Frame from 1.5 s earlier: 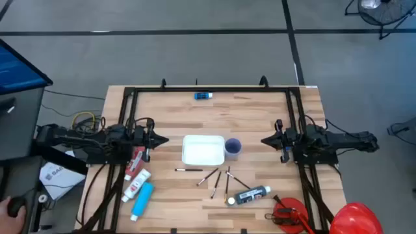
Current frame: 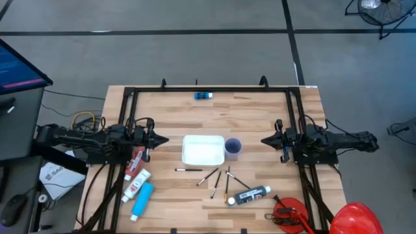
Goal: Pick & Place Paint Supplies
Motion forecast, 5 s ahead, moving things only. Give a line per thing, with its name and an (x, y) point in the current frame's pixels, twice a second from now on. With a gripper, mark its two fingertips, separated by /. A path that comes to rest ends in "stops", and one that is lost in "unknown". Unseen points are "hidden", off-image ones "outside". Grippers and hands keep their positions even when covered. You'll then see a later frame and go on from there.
robot's left gripper: (169, 140)/(169, 140) (169, 140)/(169, 140) (169, 140)/(169, 140) (169, 140)/(169, 140) (169, 140)/(169, 140) (169, 140)/(169, 140) (165, 133)/(165, 133) (181, 130)/(181, 131) (180, 126)/(180, 127) (182, 117)/(182, 117) (185, 112)/(185, 112)

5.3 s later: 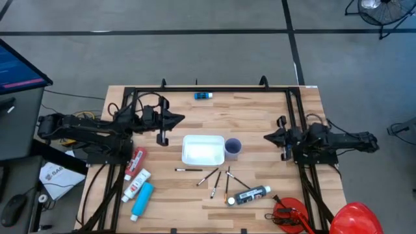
white plastic tray: (203, 150) (203, 150) (203, 150) (203, 150) (203, 150) (203, 150) (203, 150) (203, 150) (193, 151) (183, 151) (183, 151)
purple plastic cup: (233, 148) (233, 148) (233, 148) (233, 148) (233, 148) (233, 148) (233, 148) (233, 148) (223, 151) (209, 161) (208, 164)
robot's left gripper: (185, 117)/(185, 117) (187, 124)/(187, 124) (188, 137)/(188, 137) (185, 144)/(185, 144) stops
robot's right gripper: (264, 136)/(264, 136) (282, 124)/(282, 124) (281, 125)/(281, 125) (286, 137)/(284, 133) (256, 145)/(255, 140) (272, 143)/(274, 141) (279, 143)/(285, 140) (264, 145)/(270, 139) (234, 146)/(239, 141) (206, 146)/(210, 142) (215, 142)/(219, 136)

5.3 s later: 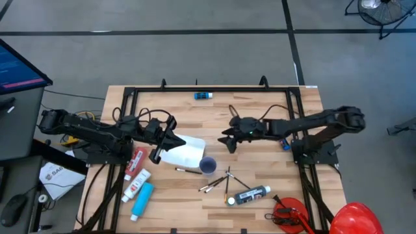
robot's left gripper: (186, 143)/(186, 143) (187, 151)/(187, 151) (188, 158)/(188, 158) (186, 160)/(186, 160) stops
robot's right gripper: (218, 139)/(222, 133) (225, 130)/(228, 124) (228, 147)/(230, 140) (231, 168)/(229, 157) (222, 168)/(224, 157) (219, 170)/(222, 154) (216, 172)/(220, 155) (209, 179)/(212, 161) (207, 173)/(212, 156) stops

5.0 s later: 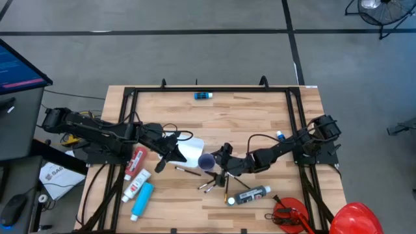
purple plastic cup: (207, 164) (207, 162) (208, 161) (214, 159) (220, 156) stops
robot's right gripper: (205, 171)/(210, 155) (206, 169)/(211, 155) (207, 168)/(213, 154) (215, 163)/(221, 149) (218, 162)/(225, 148) (218, 164)/(225, 149) (219, 164)/(225, 149) (220, 164)/(226, 149) (222, 165)/(227, 150) (223, 168)/(228, 152) (226, 166)/(231, 150)

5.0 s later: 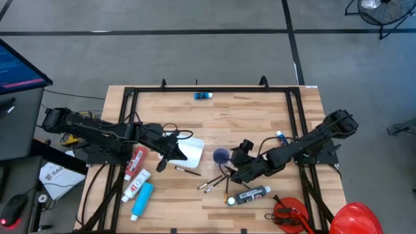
robot's left gripper: (187, 159)/(187, 159) (188, 150)/(188, 150) (190, 158)/(190, 158) (197, 162)/(197, 163) (201, 165)/(201, 165) (202, 164)/(202, 164) (197, 162)/(197, 162) (199, 167)/(199, 167) (201, 167)/(201, 167) (200, 167)/(200, 167) (206, 171)/(206, 171)
robot's right gripper: (226, 166)/(231, 150) (233, 161)/(240, 146) (240, 156)/(248, 142) (242, 155)/(250, 141) (243, 154)/(251, 141) stops

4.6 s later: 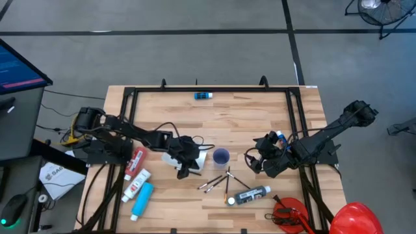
white plastic tray: (185, 155) (188, 156) (191, 157) stops
robot's left gripper: (199, 168)/(199, 168) (207, 171)/(207, 171) (210, 164)/(210, 164) (211, 164)/(211, 164) (213, 163)/(213, 163) (209, 161)/(209, 161) (197, 150)/(197, 151) (191, 145)/(191, 145) stops
robot's right gripper: (245, 153)/(253, 140) (245, 153)/(254, 140) (246, 154)/(254, 141) (246, 154)/(254, 140) (246, 154)/(254, 140) (246, 154)/(254, 140) (244, 159)/(251, 144) (268, 137)/(281, 129) (274, 140)/(286, 132) (275, 142)/(287, 134) (281, 137)/(292, 130)

